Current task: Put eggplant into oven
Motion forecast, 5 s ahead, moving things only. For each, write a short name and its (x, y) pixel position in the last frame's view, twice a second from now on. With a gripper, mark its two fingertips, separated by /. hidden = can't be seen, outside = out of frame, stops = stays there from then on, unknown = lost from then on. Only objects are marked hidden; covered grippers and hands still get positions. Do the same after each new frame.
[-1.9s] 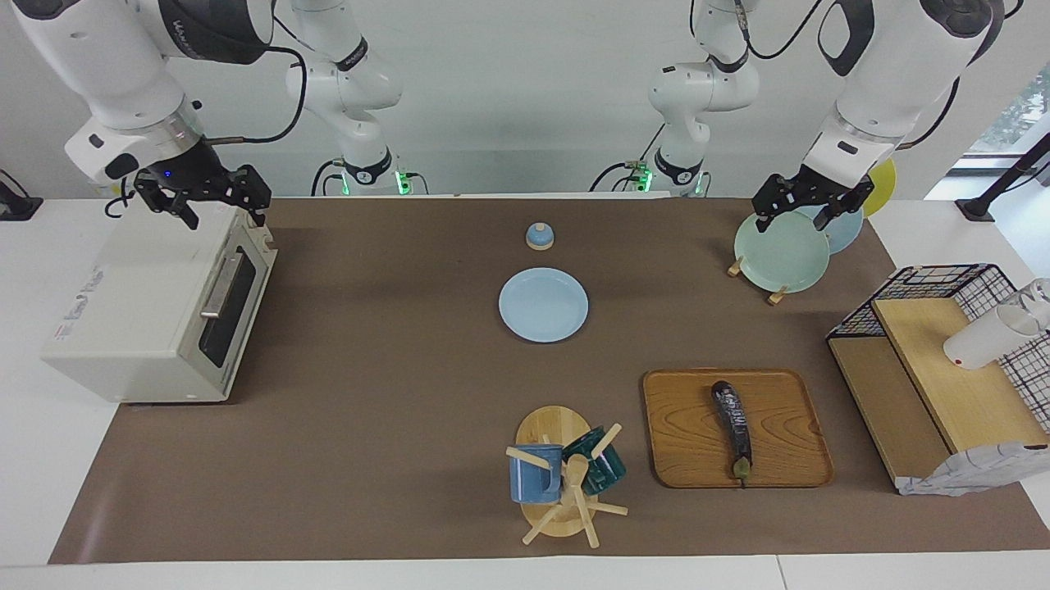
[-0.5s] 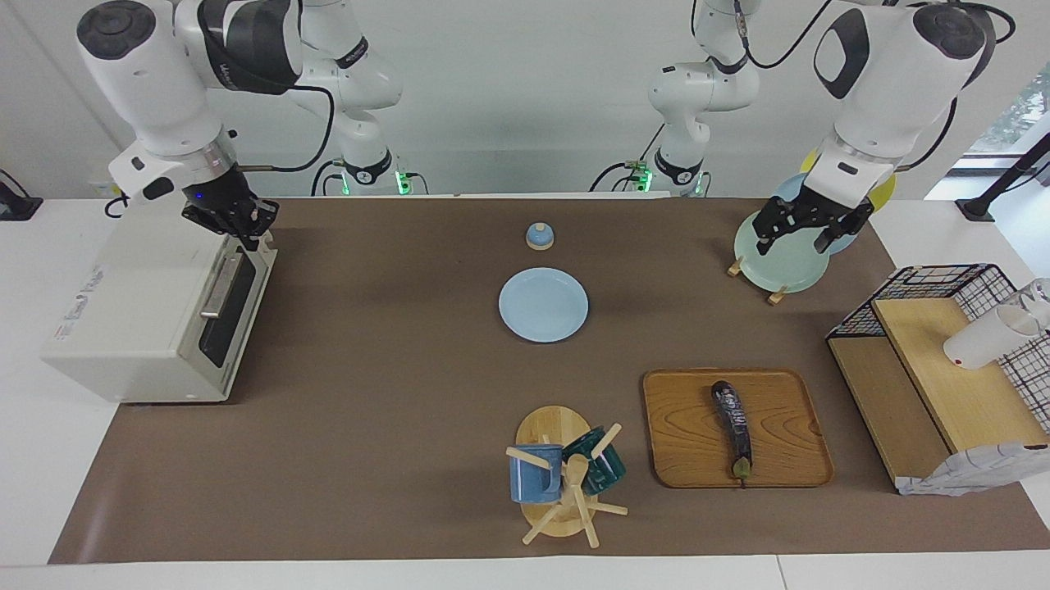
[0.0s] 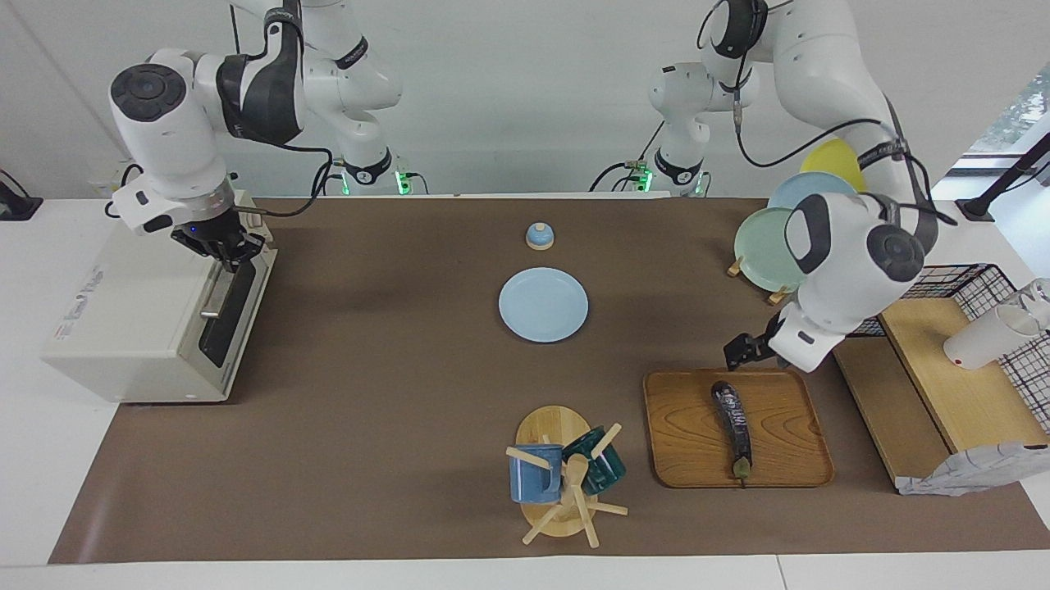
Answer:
dark purple eggplant: (733, 426) (733, 426) (733, 426) (733, 426) (736, 417) (671, 341) (589, 297) (554, 297) (545, 301) stops
oven door with glass window: (230, 310) (230, 310) (230, 310) (242, 313) (272, 323) (280, 329) (285, 331) stops
robot's left gripper: (734, 366)/(780, 363) (712, 415)/(758, 415) (708, 411)/(747, 412) (716, 410)/(740, 412) (728, 396)/(746, 397) (684, 316)/(702, 316) (570, 279)/(586, 278) (535, 286)/(550, 284) (539, 289)/(568, 286) (635, 294)/(679, 292) (734, 260)/(783, 258)
robot's right gripper: (231, 268)/(232, 268) (220, 275)/(221, 276) (219, 277)/(219, 277) (274, 290)/(274, 291) (318, 322)/(319, 322) (333, 332)/(333, 332) (363, 330)/(364, 330) (365, 325)/(391, 328) (396, 320)/(422, 322) (447, 307)/(485, 304) (582, 288)/(616, 286)

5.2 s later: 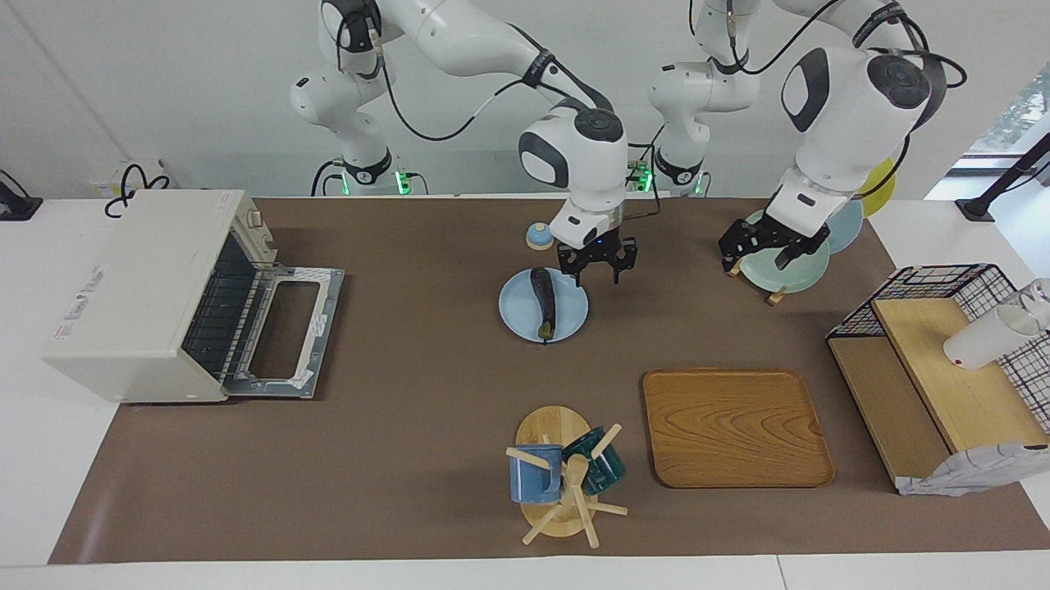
dark purple eggplant: (543, 302) (543, 301) (536, 295) (428, 312) (320, 301) (245, 310) (211, 319) (228, 315) stops
light blue plate: (543, 305) (542, 304) (532, 297) (426, 317) (321, 305) (248, 308) (220, 316) (233, 315) stops
robot's left gripper: (745, 242)/(796, 240) (768, 210)/(822, 206) (760, 223)/(813, 221) (759, 233)/(812, 231) stops
robot's right gripper: (583, 296)/(611, 294) (568, 298)/(588, 297) (552, 295)/(553, 295) (471, 316)/(472, 316) (371, 299)/(373, 299) (293, 300)/(294, 300) (262, 305)/(266, 305) (276, 300)/(314, 296) (361, 329)/(362, 329) (332, 337)/(333, 337) (330, 335)/(331, 335)

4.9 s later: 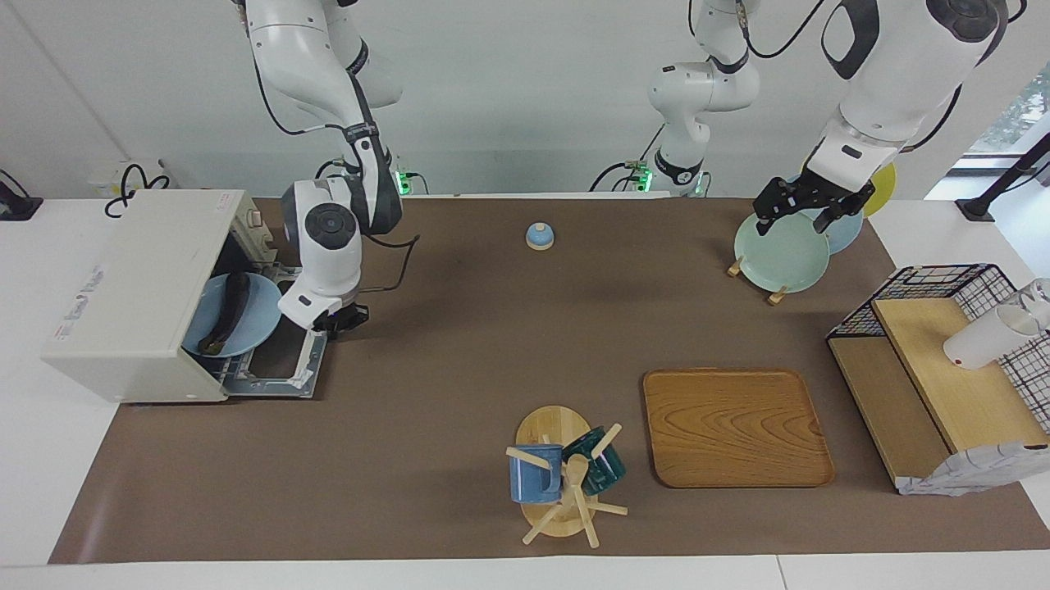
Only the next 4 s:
light blue plate: (233, 315) (214, 310) (189, 310) stops
oven door with glass window: (287, 331) (270, 322) (230, 310) stops
robot's right gripper: (331, 336)/(331, 336) (305, 315)/(305, 315) (218, 285)/(219, 285) (199, 237)/(226, 234) (200, 232)/(262, 223) (211, 220)/(273, 212) (202, 223)/(264, 218) (193, 222)/(254, 218) (193, 222)/(255, 218)

